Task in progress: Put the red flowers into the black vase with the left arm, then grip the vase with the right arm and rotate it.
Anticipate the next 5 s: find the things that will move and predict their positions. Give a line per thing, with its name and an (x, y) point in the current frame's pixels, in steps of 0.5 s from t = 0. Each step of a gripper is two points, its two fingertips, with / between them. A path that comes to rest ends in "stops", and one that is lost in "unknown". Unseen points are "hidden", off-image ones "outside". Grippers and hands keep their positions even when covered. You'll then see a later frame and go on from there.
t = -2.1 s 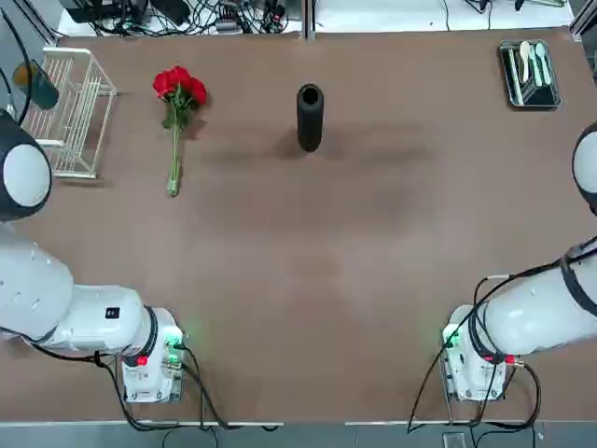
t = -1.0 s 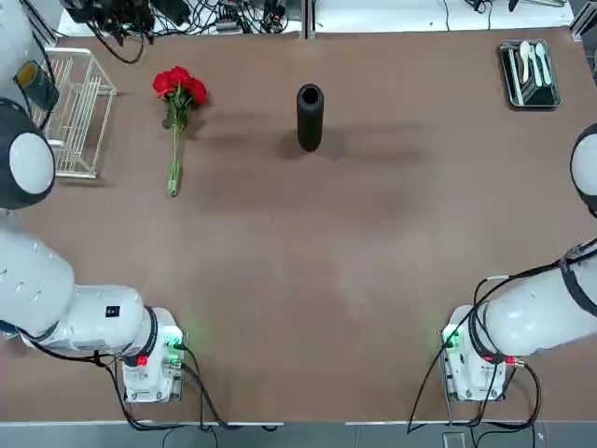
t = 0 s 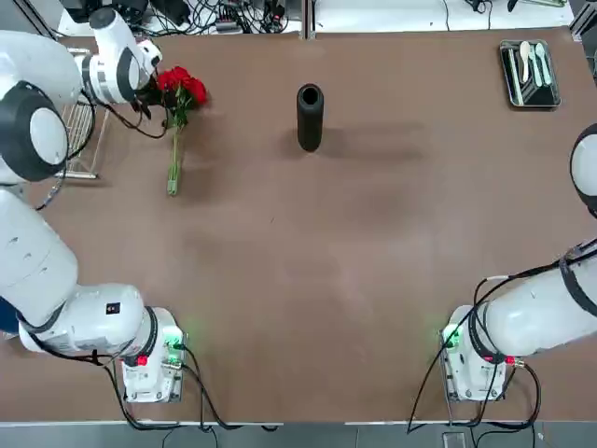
red flower bouquet: (178, 118) (178, 118) (178, 118) (177, 118) (172, 111) (169, 86) (167, 47) (166, 7) hidden hidden hidden
left gripper: (149, 119)/(176, 113) (156, 132)/(182, 126) (162, 137)/(182, 132) (168, 143)/(182, 138) (170, 134)/(178, 132) (169, 113)/(176, 111) (171, 69)/(179, 66) (173, 24)/(182, 21) outside outside outside

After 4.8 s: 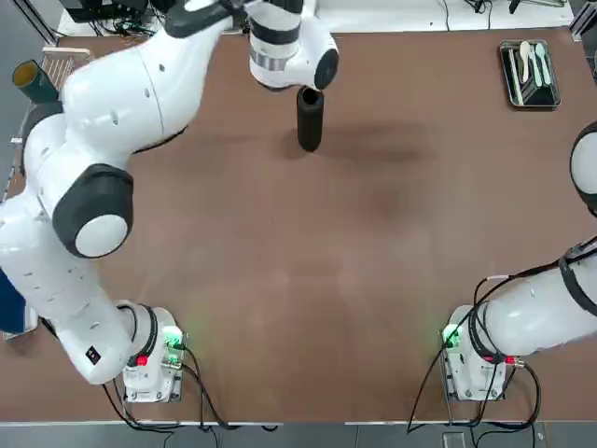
red flower bouquet: hidden hidden (298, 13) (300, 21) (302, 32) (302, 41) (303, 51) (304, 61) stops
left gripper: outside (297, 21)/(305, 18) (298, 35)/(306, 32) (299, 47)/(307, 44) (300, 59)/(309, 56) (300, 69)/(309, 66) (299, 78)/(310, 73) (298, 87)/(310, 80) (293, 95)/(316, 80) (295, 100)/(322, 79) (305, 108)/(330, 84)

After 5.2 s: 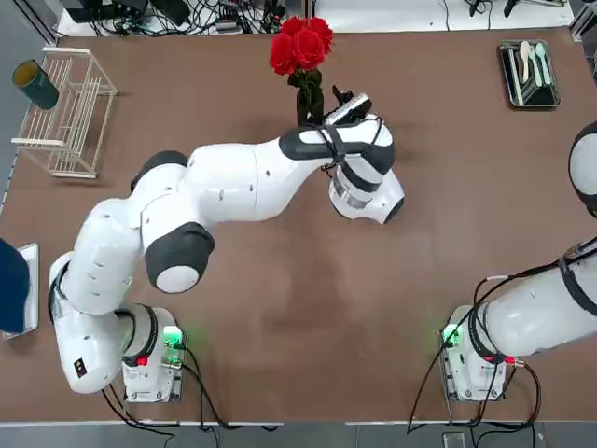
red flower bouquet: (302, 62) (302, 62) (302, 62) (301, 62) (300, 62) (300, 62) (304, 62) (308, 62) (314, 70) (321, 81) (328, 92)
black vase: (310, 118) (310, 118) (310, 118) (310, 118) (310, 118) (310, 118) (310, 119) (311, 119) (317, 118) (325, 117) (332, 116)
left gripper: (310, 113)/(335, 87) (291, 61)/(320, 37) outside outside outside outside outside outside outside outside outside
right gripper: (471, 16)/(506, 17) (446, 24)/(476, 29) (379, 55)/(405, 62) (356, 64)/(381, 78) (333, 73)/(356, 95) (315, 81)/(336, 108) (314, 86)/(332, 108) (314, 91)/(327, 108) (318, 92)/(331, 106) (323, 93)/(337, 104) (328, 93)/(342, 101)

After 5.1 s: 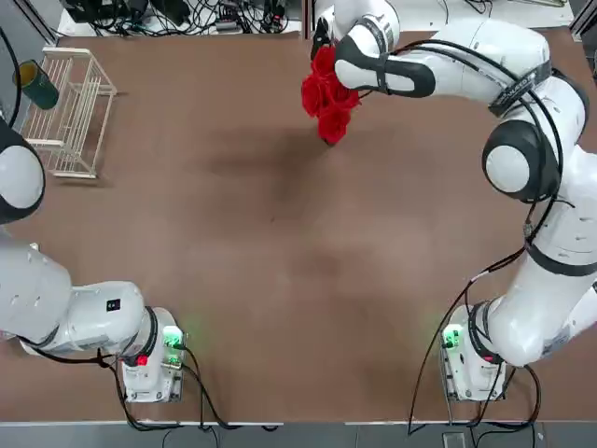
red flower bouquet: (329, 94) (329, 96) (329, 95) (329, 85) (329, 81) (330, 76) (331, 67) (332, 57) stops
right gripper: (329, 93)/(343, 101) (326, 77)/(342, 87) (323, 59)/(341, 72) (324, 39)/(340, 50) (326, 32)/(340, 40) (334, 29)/(346, 35) (355, 35)/(363, 41) (377, 40)/(380, 47) (416, 19)/(418, 25) outside outside

